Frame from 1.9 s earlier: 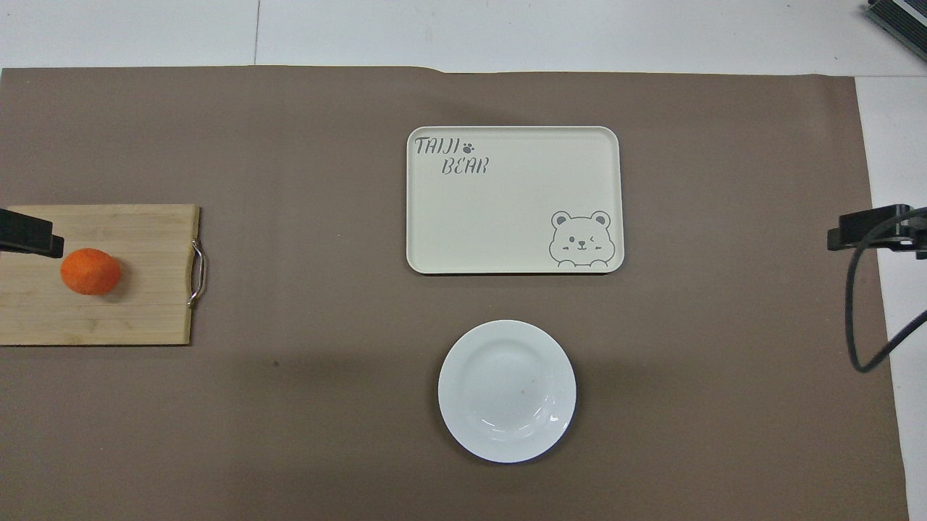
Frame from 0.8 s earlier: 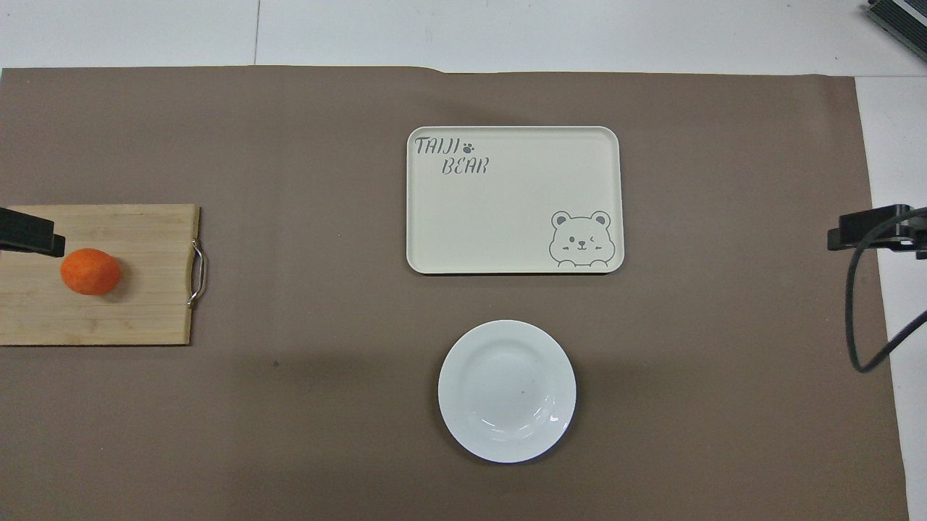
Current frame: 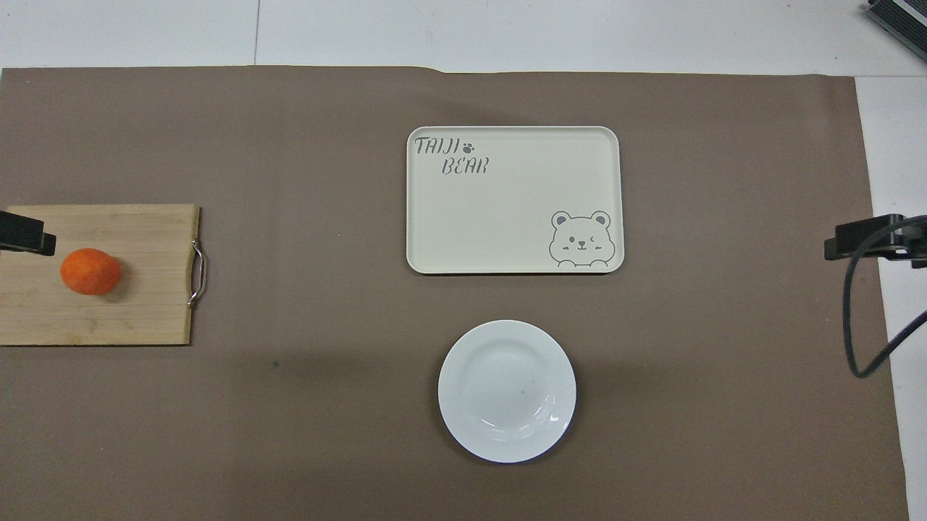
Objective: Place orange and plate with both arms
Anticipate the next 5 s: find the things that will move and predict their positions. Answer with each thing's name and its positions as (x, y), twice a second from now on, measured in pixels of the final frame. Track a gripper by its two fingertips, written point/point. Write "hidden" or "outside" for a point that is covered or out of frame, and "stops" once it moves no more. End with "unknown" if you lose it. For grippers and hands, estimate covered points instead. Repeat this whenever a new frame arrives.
robot's left gripper: (43, 244)/outside (21, 229)/outside (25, 224)/outside (59, 235)/outside (94, 249)/(38, 246) (111, 263)/(58, 261) (115, 266)/(63, 264) stops

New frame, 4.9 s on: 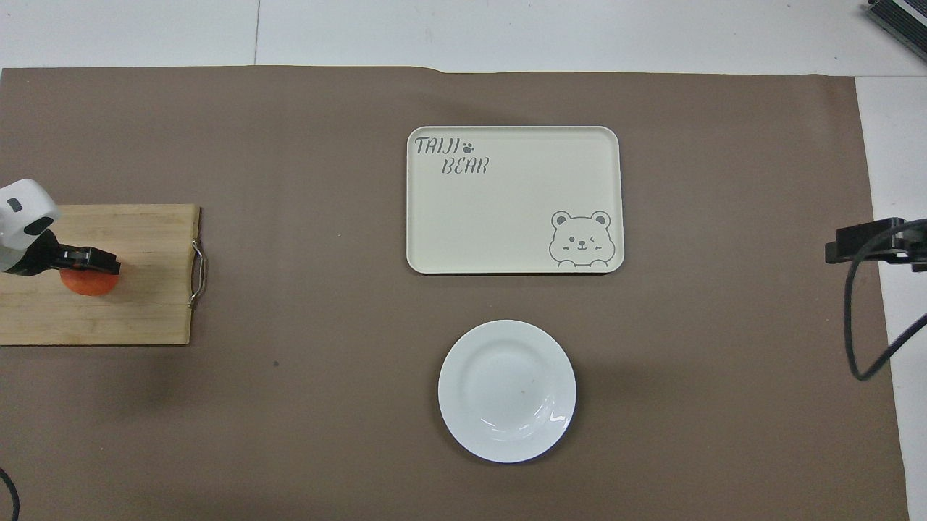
orange: (88, 272) (87, 272) (104, 254) (214, 248) hidden hidden hidden (508, 394) stops
robot's left gripper: (112, 267)/(69, 266) (109, 268)/(67, 267) (126, 249)/(81, 245) (239, 242)/(193, 237) (381, 260)/(336, 253) (500, 349)/(454, 342) (526, 393)/(482, 385) (538, 393)/(485, 386) (478, 355)/(418, 354) (347, 296)/(286, 294) (234, 273)/(166, 267)
robot's right gripper: (914, 262)/(833, 254) (914, 262)/(833, 254) (914, 262)/(833, 254) (914, 263)/(833, 254) (912, 265)/(832, 257) (912, 266)/(832, 258) (911, 267)/(831, 258) (908, 272)/(828, 263) (862, 283)/(790, 279) (737, 290)/(681, 292) (634, 335)/(589, 338)

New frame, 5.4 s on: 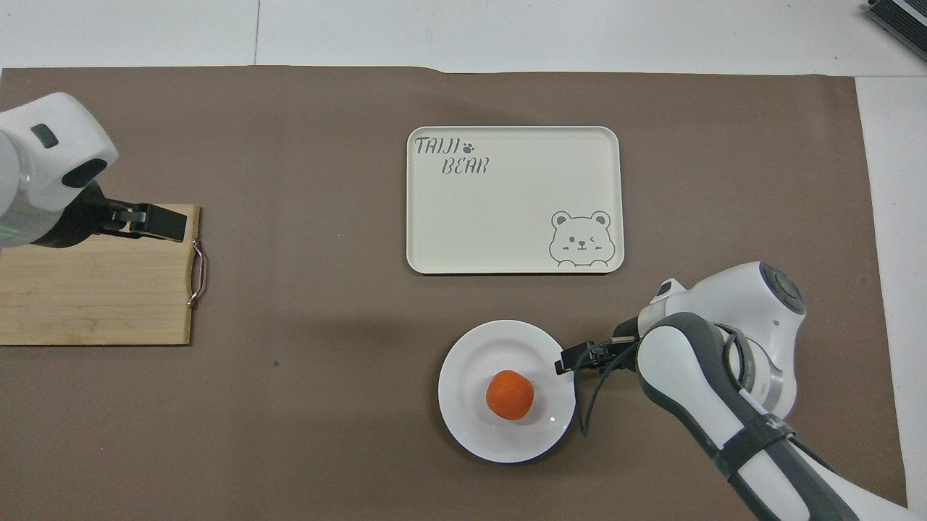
orange: (508, 395) (508, 395) (503, 394) (497, 380) (478, 348) (467, 296) (479, 237) (497, 178) (496, 161) (491, 179) (489, 192)
white plate: (507, 391) (507, 391) (501, 391) (500, 383) (510, 363) (494, 319) (508, 259) (521, 204) (517, 187) (515, 201) (516, 210)
robot's left gripper: (176, 231)/(99, 225) (111, 216)/(29, 213) (93, 217)/(9, 213) (76, 237)/outside stops
robot's right gripper: (599, 365)/(560, 366) (577, 385)/(541, 383) (559, 389)/(549, 388) (554, 379)/(549, 379) (562, 351)/(559, 351) (549, 310)/(547, 309) (567, 253)/(565, 252) (576, 202)/(575, 200) (573, 188)/(572, 187) (567, 207)/(565, 206) (568, 209)/(566, 207)

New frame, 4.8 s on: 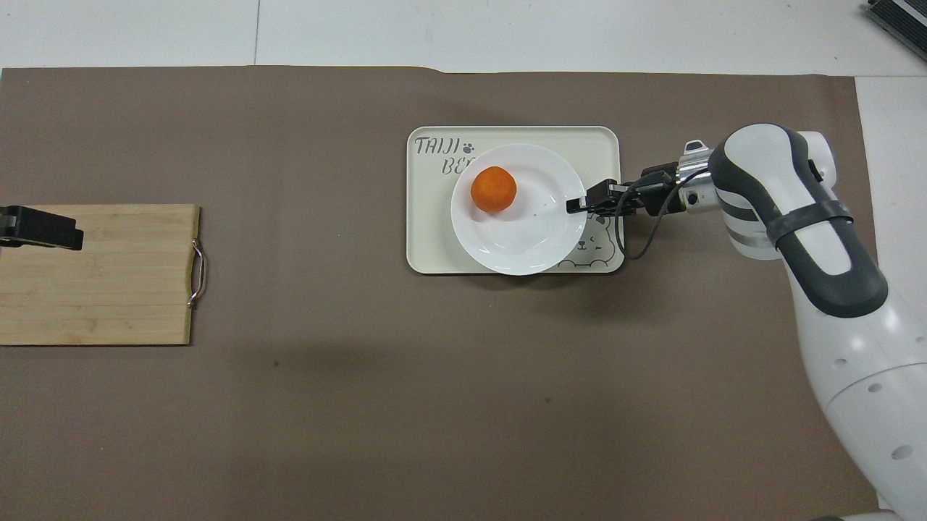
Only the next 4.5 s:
robot's right gripper: (570, 209)/(568, 207) (565, 210)/(563, 209) (571, 217)/(565, 214) (630, 203)/(597, 199) (705, 172)/(654, 177) (787, 195)/(727, 185) (885, 210)/(812, 197) outside/(852, 231) outside/(851, 247) (922, 258)/(838, 250)

